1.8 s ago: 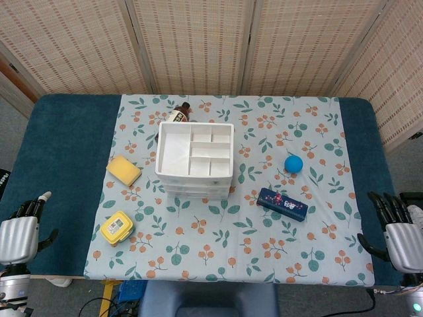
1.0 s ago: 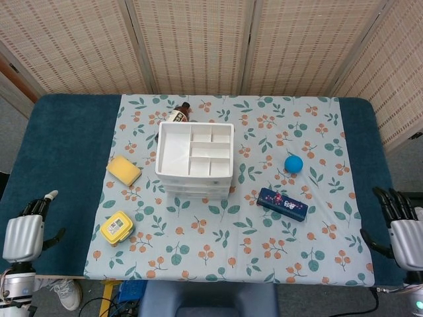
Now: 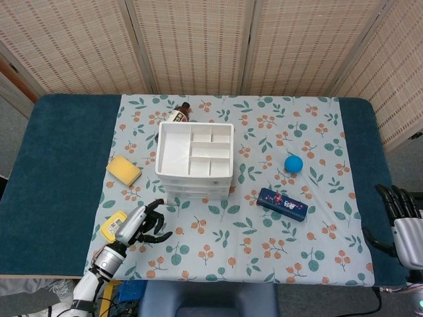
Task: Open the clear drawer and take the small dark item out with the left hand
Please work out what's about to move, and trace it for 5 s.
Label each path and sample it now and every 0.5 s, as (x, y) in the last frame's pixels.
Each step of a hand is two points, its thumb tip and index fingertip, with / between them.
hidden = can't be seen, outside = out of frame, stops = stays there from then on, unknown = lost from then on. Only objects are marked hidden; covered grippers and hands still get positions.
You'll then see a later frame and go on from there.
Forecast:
clear plastic drawer: (196, 164) (196, 164) (196, 164) (196, 163) (197, 163) (197, 162) (199, 164) (199, 170) stops
left robot hand: (171, 233)/(174, 204) (193, 226)/(182, 195) (204, 219)/(198, 188) (208, 212)/(200, 186) (210, 206)/(200, 184) (210, 202)/(198, 184) (210, 201)/(199, 185) (210, 207)/(199, 191) (209, 218)/(196, 197) (194, 235)/(197, 216) (170, 223)/(172, 190)
right robot hand: (364, 229)/(378, 186) (364, 228)/(377, 186) (365, 229)/(378, 187) (368, 230)/(382, 188) (371, 231)/(386, 189) (372, 232)/(388, 190) (374, 232)/(390, 190) (373, 233)/(389, 191) (372, 233)/(386, 190) (378, 230)/(395, 188) (371, 230)/(385, 188)

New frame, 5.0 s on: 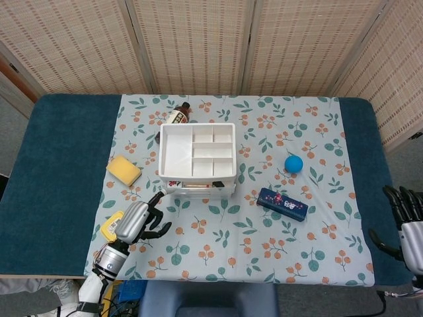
clear plastic drawer: (199, 172) (199, 172) (199, 172) (199, 176) (198, 187) (198, 195) (198, 199) stops
small dark item: (219, 184) (219, 184) (219, 184) (218, 189) (218, 200) (218, 209) (218, 213) stops
left robot hand: (170, 223)/(172, 190) (173, 215)/(176, 185) (176, 212)/(179, 184) (177, 214)/(180, 189) (176, 222)/(180, 199) (176, 231)/(180, 209) (176, 235)/(183, 213) (172, 234)/(182, 212) (169, 219)/(181, 202) (173, 207)/(188, 195) (189, 209)/(203, 201)
right robot hand: (371, 230)/(385, 188) (371, 231)/(386, 188) (372, 232)/(387, 189) (372, 231)/(387, 189) (373, 231)/(389, 189) (375, 231)/(392, 190) (376, 231)/(393, 190) (377, 231)/(394, 189) (379, 229)/(396, 186) stops

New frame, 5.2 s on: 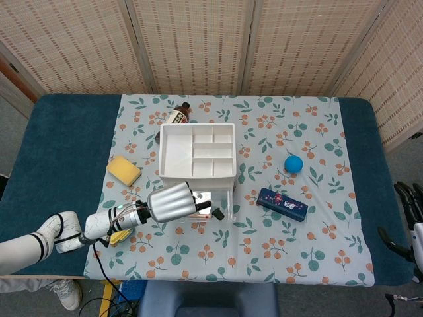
small dark item: (218, 214) (218, 214) (218, 214) (218, 214) (218, 214) (218, 214) (218, 214) (218, 214) (212, 210) (186, 204) (150, 198)
left robot hand: (198, 211)/(210, 205) (211, 214)/(223, 211) (214, 215)/(227, 213) (215, 215)/(228, 212) (215, 215)/(229, 213) (215, 215)/(228, 214) (215, 215)/(225, 214) (215, 215)/(225, 214) (210, 212)/(221, 209) (183, 206)/(195, 199) (147, 200)/(156, 190)

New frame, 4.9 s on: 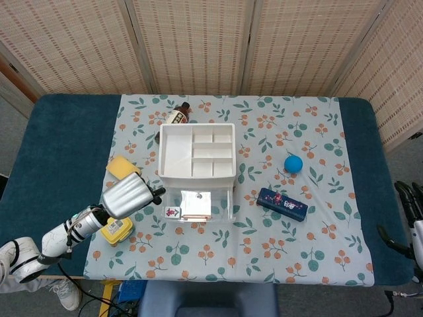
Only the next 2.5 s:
small dark item: (157, 199) (125, 191) (109, 190) (127, 195) (138, 199) (142, 202)
left robot hand: (153, 201)/(163, 192) (121, 194)/(128, 182) (106, 195)/(111, 181) (123, 200)/(129, 186) (128, 202)/(135, 182) (126, 201)/(134, 176)
right robot hand: (379, 227)/(397, 183) (375, 227)/(391, 182) (372, 226)/(388, 182) (374, 226)/(391, 183) stops

